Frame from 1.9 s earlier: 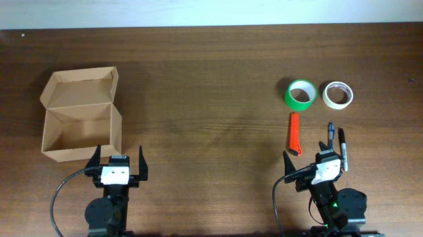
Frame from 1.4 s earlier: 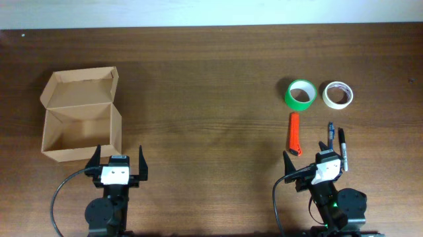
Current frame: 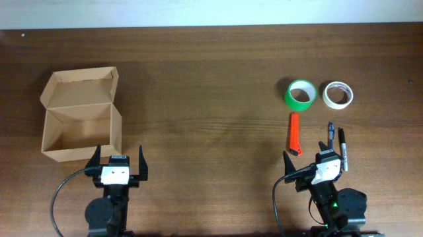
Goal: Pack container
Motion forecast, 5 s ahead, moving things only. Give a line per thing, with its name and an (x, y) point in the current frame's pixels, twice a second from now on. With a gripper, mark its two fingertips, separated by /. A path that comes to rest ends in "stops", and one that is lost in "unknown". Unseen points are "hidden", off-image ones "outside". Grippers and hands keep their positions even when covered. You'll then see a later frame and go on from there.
robot's left gripper: (101, 146)/(138, 147) (101, 146)/(138, 147) (101, 146)/(138, 147) (101, 146)/(138, 147) (100, 146)/(138, 146) (98, 133)/(139, 138) (82, 74)/(126, 82) (84, 66)/(125, 72) (101, 100)/(126, 98) (104, 120)/(124, 118) (112, 127)/(117, 126)
robot's right gripper: (285, 152)/(319, 143) (285, 152)/(319, 143) (285, 152)/(319, 143) (285, 152)/(319, 143) (285, 152)/(319, 143) (291, 146)/(325, 141) (324, 86)/(362, 88) (317, 75)/(351, 80) (316, 77)/(348, 83) (318, 77)/(352, 83) (319, 77)/(352, 83)

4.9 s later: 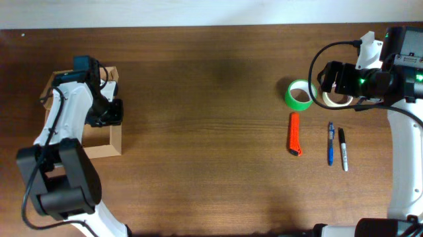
open cardboard box: (81, 115) (88, 105) (116, 50) (194, 61) (223, 85) (230, 86) (235, 89) stops
robot's left gripper: (109, 126)/(120, 125) (115, 122)/(115, 122) (147, 57)/(147, 57) (235, 80)/(235, 80) (248, 103)/(248, 103) (254, 108)/(255, 108) (251, 109)/(262, 113) (234, 91)/(263, 100) (184, 48)/(219, 53) (57, 29)/(102, 23) (29, 84)/(73, 74)
robot's right gripper: (319, 77)/(352, 83) (319, 77)/(353, 83) (319, 77)/(353, 83) (318, 81)/(351, 88) (317, 86)/(350, 93) (317, 85)/(351, 93) (317, 85)/(351, 92) (317, 85)/(351, 92) (318, 85)/(351, 92) (321, 87)/(356, 95) (327, 88)/(356, 94)

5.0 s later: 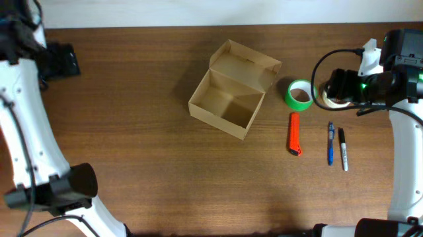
green tape roll: (301, 95) (301, 95) (301, 95) (300, 95) (301, 90) (296, 66) (264, 55) (230, 82) (223, 89) (219, 90) (217, 91)
robot's left gripper: (29, 84)/(73, 74) (55, 120)/(94, 113) stops
robot's right gripper: (327, 88)/(356, 94) (316, 90)/(337, 99) (310, 89)/(326, 99) (303, 98)/(313, 106) (307, 103)/(308, 104) (326, 54)/(326, 54) (269, 58)/(269, 58) (242, 82)/(242, 81) (234, 87)/(234, 87) (230, 91)/(230, 91) (227, 88)/(227, 88)

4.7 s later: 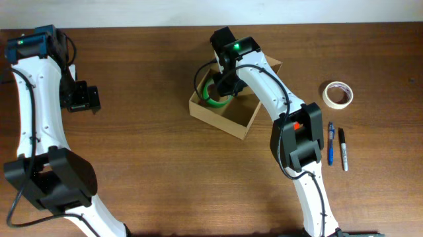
white tape roll: (338, 95) (338, 95) (338, 95) (338, 95) (338, 95) (338, 95) (337, 95) (337, 97) (336, 98) (333, 88) (278, 72)
robot's right gripper: (228, 90)/(228, 90) (227, 91)/(228, 91) (224, 94)/(232, 92) (225, 95)/(234, 91) (257, 50)/(283, 44) (365, 61)/(396, 74) (348, 97)/(364, 111) (343, 97)/(356, 109) (342, 107)/(345, 110) (341, 96)/(341, 97) (329, 16)/(330, 16)

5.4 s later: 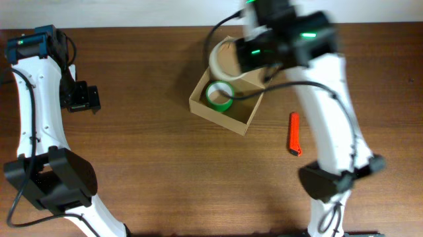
white tape roll: (230, 60) (227, 70) (223, 79) (220, 89) stops
robot's right gripper: (241, 57)/(242, 57) (236, 73)/(236, 73) (235, 82)/(236, 81) (231, 85)/(232, 85) (229, 87)/(231, 86) (223, 84)/(233, 81) (232, 40)/(250, 34) (358, 58)/(388, 61) (312, 123)/(333, 128) (284, 131)/(303, 134) (287, 134)/(296, 136)

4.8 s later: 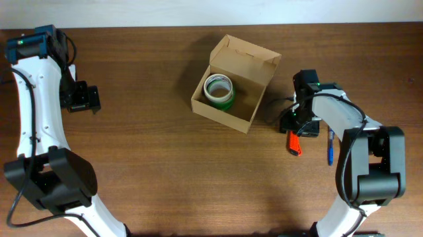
orange utility knife: (295, 134) (292, 135) (303, 79) (258, 65) (233, 94) (227, 98) (225, 107) (223, 109) (220, 113) (219, 115) (220, 117)
robot's right gripper: (283, 132)/(301, 135) (289, 134)/(295, 135) (299, 74)/(306, 75) (251, 69)/(255, 66) (230, 95)/(232, 92) (223, 100)/(225, 98) (222, 109)/(224, 107) (221, 112)/(222, 109) (216, 115)/(218, 113) (214, 118)/(219, 111) (220, 112)/(225, 105)

